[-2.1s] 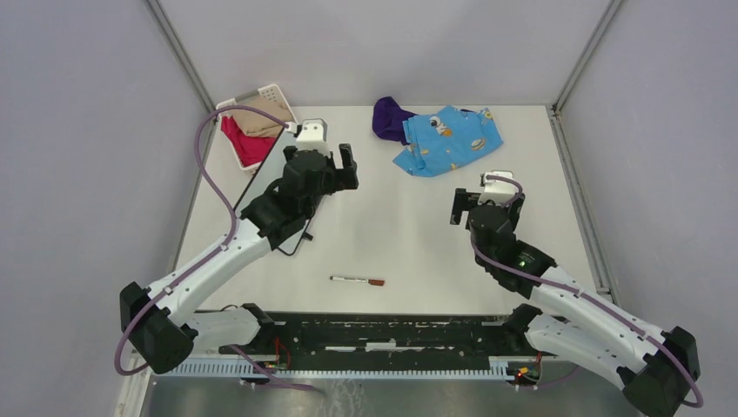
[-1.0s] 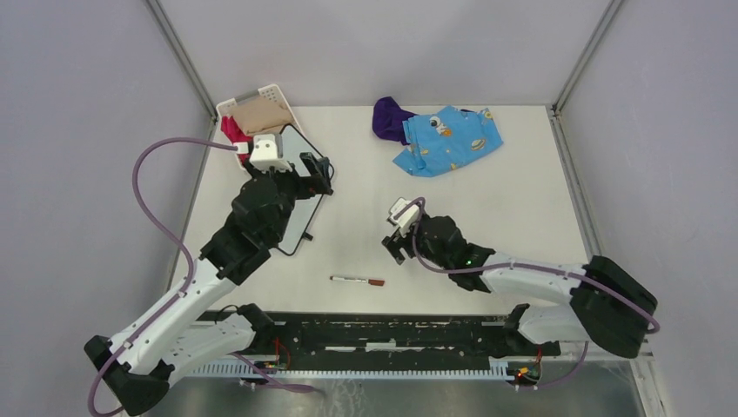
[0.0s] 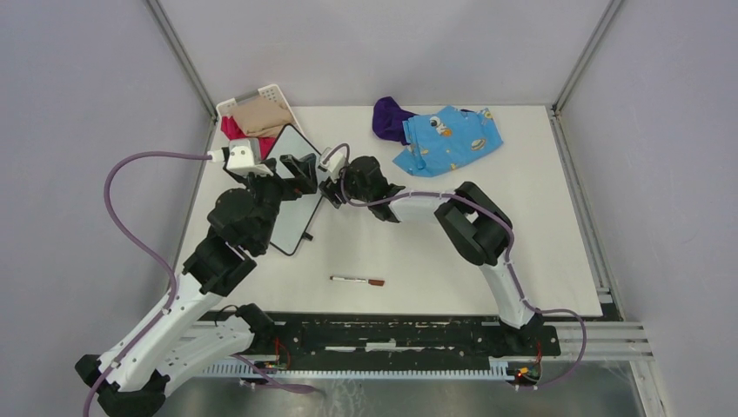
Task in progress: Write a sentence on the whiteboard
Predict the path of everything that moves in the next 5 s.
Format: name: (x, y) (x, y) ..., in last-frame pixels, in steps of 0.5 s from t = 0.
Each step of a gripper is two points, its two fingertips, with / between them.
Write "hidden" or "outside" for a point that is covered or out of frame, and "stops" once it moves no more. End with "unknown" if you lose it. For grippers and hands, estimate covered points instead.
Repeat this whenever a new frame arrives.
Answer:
black-framed whiteboard: (286, 190) (286, 190) (285, 188) (297, 186) (337, 187) (376, 188) (404, 193) (413, 200) stops
robot's right gripper: (323, 192)/(334, 176) (325, 195)/(334, 183) (327, 191)/(331, 185) (334, 193)/(337, 190) (375, 211)/(378, 208) (415, 220)/(419, 219) (437, 230)/(441, 230) (443, 241)/(447, 241) (443, 242)/(447, 242) (442, 244)/(446, 244) (433, 252)/(453, 248)

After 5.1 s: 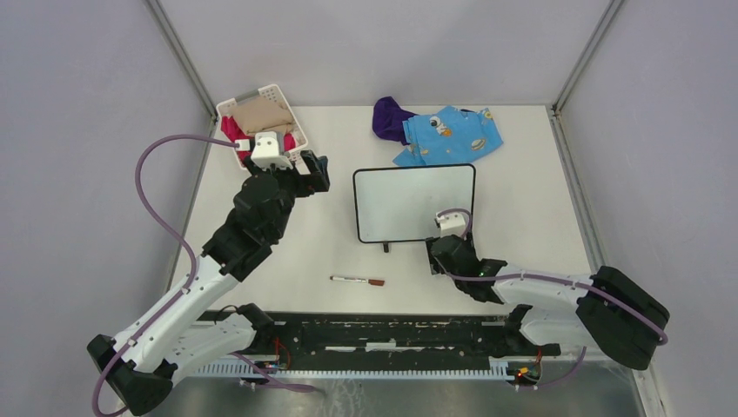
white marker pen: (356, 280) (356, 280) (356, 280) (356, 280) (356, 281) (367, 282) (383, 279) (387, 274) (388, 263) (407, 236) (434, 209)
red marker cap: (376, 282) (376, 282) hidden hidden hidden hidden (402, 289) (405, 285) (404, 276) (415, 253) (430, 229)
robot's left gripper: (288, 160)/(324, 157) (291, 160)/(326, 158) (283, 159)/(319, 155) (267, 159)/(303, 152) (260, 160)/(297, 151) (260, 160)/(296, 151) (262, 160)/(298, 151) (263, 160)/(300, 152) (266, 160)/(303, 152) (289, 158)/(325, 156) (361, 173)/(383, 194)
robot's right gripper: (434, 255)/(457, 249) (433, 260)/(452, 251) (388, 281)/(399, 264) (359, 283)/(364, 267) (354, 286)/(357, 276) (360, 282)/(361, 281) (386, 277)/(388, 275) (383, 274)/(384, 272) (385, 271)/(385, 270) (404, 226)/(406, 225) (437, 206)/(438, 206)

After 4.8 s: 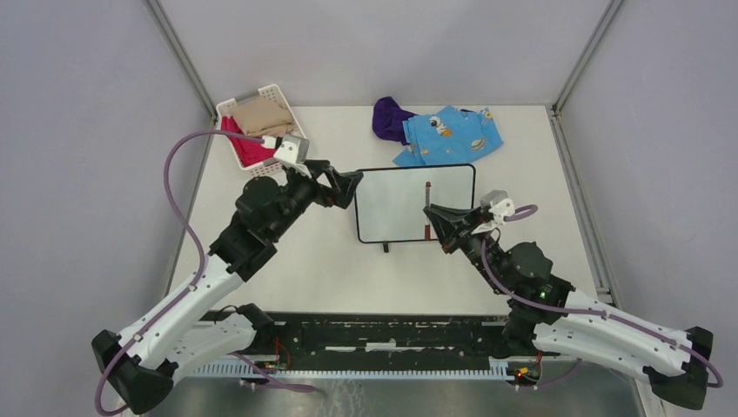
white marker pen: (428, 211) (442, 206) (416, 207) (407, 207) (405, 207) (405, 206) (404, 206) (405, 206) (407, 205) (412, 203) (417, 202)
red marker cap: (428, 232) (432, 226) (405, 228) (397, 228) (396, 229) (395, 228) hidden (395, 228) (398, 227) (401, 224) (405, 222)
robot's left gripper: (331, 162)/(361, 172) (378, 185)/(393, 211) (396, 207)/(401, 237) (399, 216)/(401, 239) (401, 230)/(401, 238) (401, 232)/(401, 236) (401, 233)/(401, 236) (401, 233)/(401, 236) (403, 231)/(403, 235) (405, 227)/(405, 231) (409, 224)/(409, 228)
robot's right gripper: (426, 206)/(428, 205) (440, 203)/(441, 202) (415, 203)/(416, 202) (406, 205)/(407, 203) (403, 206)/(403, 205) (396, 213)/(409, 194) (382, 216)/(397, 198) (388, 211)/(399, 199) (393, 204)/(393, 204) (399, 200)/(399, 200) (406, 198)/(406, 198)

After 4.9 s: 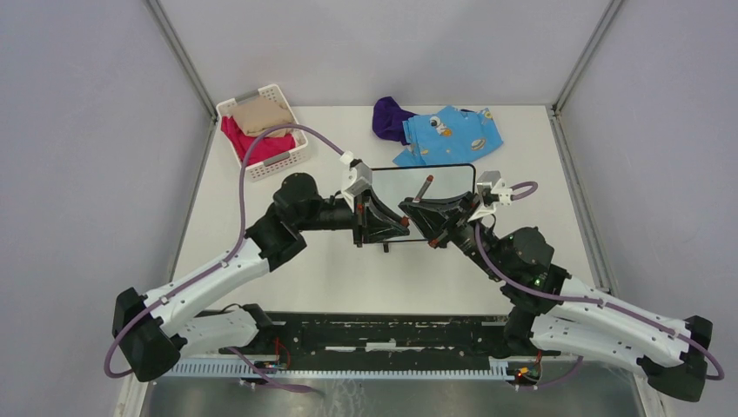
white marker pen: (416, 202) (423, 203) (427, 199) (427, 198) (426, 194) (423, 194) (413, 203) (402, 215) stops
red marker cap: (405, 222) (409, 221) (411, 219) (410, 217) (407, 214) (403, 215) (398, 225) (389, 237) stops
robot's left gripper: (408, 224)/(409, 228) (412, 224)/(412, 228) (413, 222)/(414, 226) (414, 220)/(415, 224) (407, 214)/(409, 225) (391, 206)/(401, 239) (391, 209)/(392, 252) (398, 224)/(394, 258) (401, 224)/(399, 244) (403, 226)/(403, 240) (403, 233)/(403, 234)
robot's right gripper: (405, 198)/(405, 198) (411, 198)/(411, 198) (414, 196)/(414, 196) (415, 194)/(415, 193) (408, 190)/(408, 190) (408, 190)/(409, 189) (396, 203)/(397, 203) (386, 214)/(386, 214) stops

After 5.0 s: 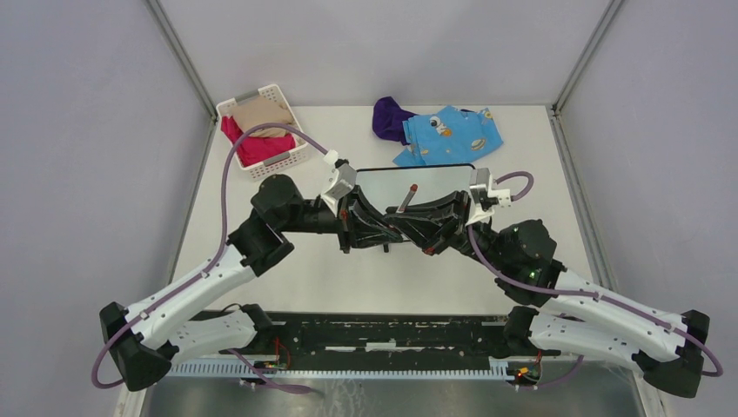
white marker pen: (400, 213) (403, 207) (416, 196) (483, 178) (456, 203) (450, 212) (447, 214) (445, 214) (443, 211) (433, 211) (433, 215)
red marker cap: (387, 233) (392, 228) (392, 229) (382, 236) hidden hidden (320, 235) stops
robot's left gripper: (403, 233)/(403, 234) (406, 230)/(406, 231) (406, 231)/(406, 232) (387, 237)/(388, 238) (308, 205)/(309, 205) (313, 235)/(314, 235) (318, 236)/(322, 235) (310, 234)/(330, 229) (302, 175)/(329, 175) (389, 217)/(394, 244) (413, 216)/(410, 244)
robot's right gripper: (386, 210)/(387, 209) (390, 203)/(391, 203) (401, 193)/(401, 192) (462, 169)/(462, 168) (442, 200)/(443, 200) (437, 211)/(438, 211) (434, 213)/(434, 213) (433, 214)/(433, 214) (432, 208)/(433, 207) (415, 210)/(416, 210) (414, 215)/(414, 215)

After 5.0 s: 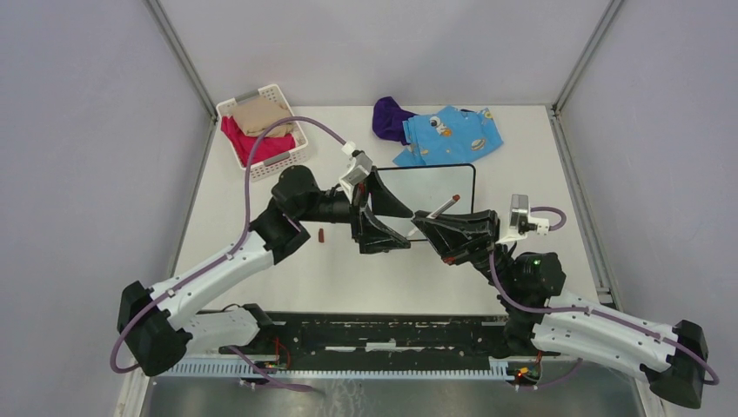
white marker pen: (434, 215) (432, 217) (418, 226) (404, 235) (390, 244) (390, 246) (390, 249) (390, 250) (391, 250) (392, 250) (410, 236)
robot's left gripper: (413, 215)/(411, 244) (421, 226)/(419, 239) (420, 235)/(420, 235) (400, 249)/(400, 249) (396, 252)/(396, 252) (393, 258)/(393, 258) (392, 258)/(392, 258) (392, 256)/(392, 256) (392, 256)/(392, 256) (392, 255)/(392, 255) (391, 236)/(391, 264)
robot's right gripper: (414, 215)/(415, 215) (413, 217)/(413, 216) (408, 226)/(416, 207) (416, 222)/(433, 193) (404, 240)/(415, 221) (399, 241)/(405, 230) (398, 242)/(403, 233) (398, 246)/(401, 239) (398, 245)/(400, 242) (398, 246)/(399, 243) (405, 241)/(407, 238)

